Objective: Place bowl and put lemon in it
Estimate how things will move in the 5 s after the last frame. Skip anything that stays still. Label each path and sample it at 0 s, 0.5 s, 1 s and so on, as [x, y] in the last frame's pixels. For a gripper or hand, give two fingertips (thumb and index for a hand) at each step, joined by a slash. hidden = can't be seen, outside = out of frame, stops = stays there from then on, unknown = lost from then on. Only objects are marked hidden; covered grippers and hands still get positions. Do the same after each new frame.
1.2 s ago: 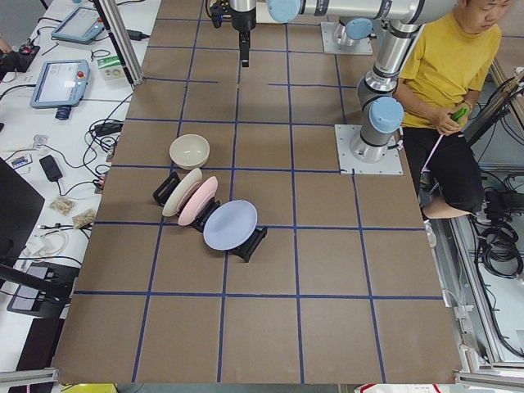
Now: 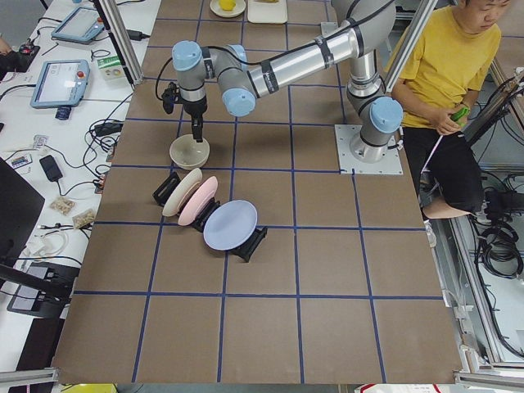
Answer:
cream bowl: [189, 151] [189, 151] [189, 151] [189, 151] [190, 148] [194, 131] [205, 89] [218, 80] [229, 72] [232, 74] [235, 75]
metal rod with green handle: [443, 138] [443, 137] [443, 137] [443, 137] [443, 137] [443, 137] [443, 139] [449, 143] [455, 146] stops
right gripper: [198, 142]/[199, 135] [192, 157]/[193, 148] [187, 169]/[188, 161] [189, 168]/[190, 162] [187, 163]/[188, 159] [191, 145]/[191, 141] [204, 103]/[205, 100] [219, 93]/[220, 90] [233, 84]/[233, 81] [232, 78]/[233, 73] [231, 71]/[232, 66]
hand on the left: [458, 113]/[460, 126] [458, 113]/[461, 126] [458, 113]/[462, 126] [458, 113]/[461, 126] [458, 113]/[461, 126] [460, 112]/[461, 127] [463, 111]/[463, 129] [457, 116]/[456, 131] [452, 122]/[450, 132] [455, 115]/[452, 127] [458, 108]/[455, 121]
hand on the right: [458, 111]/[459, 122] [458, 110]/[460, 122] [458, 110]/[460, 122] [458, 110]/[460, 122] [458, 110]/[460, 122] [459, 110]/[460, 122] [462, 111]/[461, 124] [468, 114]/[463, 125] [474, 117]/[465, 127] [469, 115]/[462, 126] [465, 112]/[459, 125]

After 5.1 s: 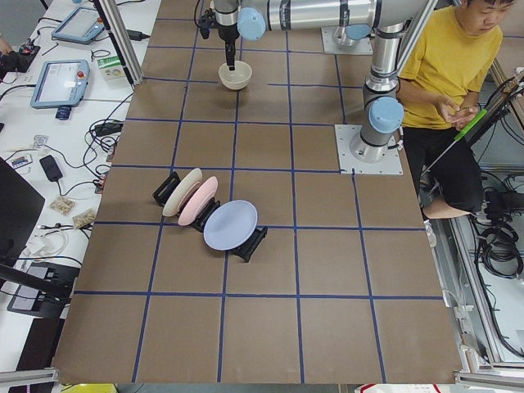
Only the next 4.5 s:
yellow lemon: hidden [231, 23] [229, 45] [230, 57] [233, 66] [235, 72] [237, 74] stops
metal rod with green handle: [454, 142] [451, 142] [450, 143] [448, 144] [446, 144] [457, 145] [491, 146] [486, 135] hidden hidden
right gripper: [231, 70]/[232, 65] [240, 58]/[241, 53] [246, 59]/[246, 54] [247, 60]/[247, 55] stops
left gripper: outside [232, 28]/[232, 20] [229, 51]/[229, 42] [230, 63]/[230, 54] [232, 72]/[232, 63] [234, 79]/[234, 69] [237, 81]/[236, 71] [232, 68]/[233, 60] [226, 44]/[227, 37] [220, 20]/[221, 15]
hand on the right: [464, 112]/[458, 125] [466, 113]/[458, 125] [465, 113]/[456, 125] [464, 114]/[457, 127] [464, 115]/[458, 128] [465, 117]/[463, 130] [470, 122]/[475, 130] [466, 124]/[472, 133] outside outside

